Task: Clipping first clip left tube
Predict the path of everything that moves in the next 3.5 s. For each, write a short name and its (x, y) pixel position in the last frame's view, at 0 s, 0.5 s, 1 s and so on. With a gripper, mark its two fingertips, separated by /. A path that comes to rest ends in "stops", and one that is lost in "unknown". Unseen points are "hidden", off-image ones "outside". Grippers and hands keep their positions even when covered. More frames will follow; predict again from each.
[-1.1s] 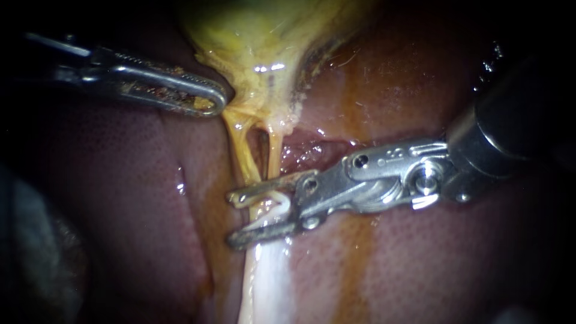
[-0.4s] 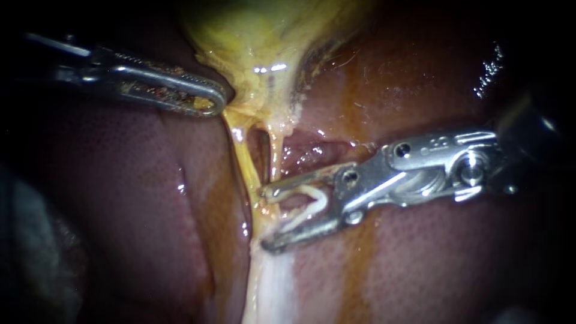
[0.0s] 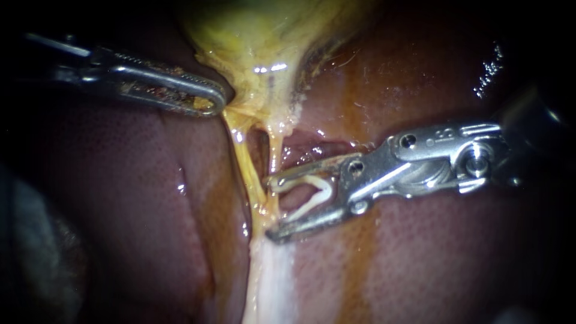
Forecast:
white surgical clip: (303, 199) (288, 199) (273, 202) (256, 211) (246, 230) (244, 236) (243, 231) (243, 223)
yellow duct tube: (249, 168) (249, 168) (248, 168) (245, 170) (239, 179) (238, 183) (239, 181) (239, 178)
right gripper: (265, 183)/(268, 235) (253, 181)/(254, 233) (239, 186)/(240, 236) (224, 194)/(223, 246) (210, 213)/(209, 269) (207, 225)/(206, 270) (206, 226)/(204, 254) (204, 223)/(203, 237)

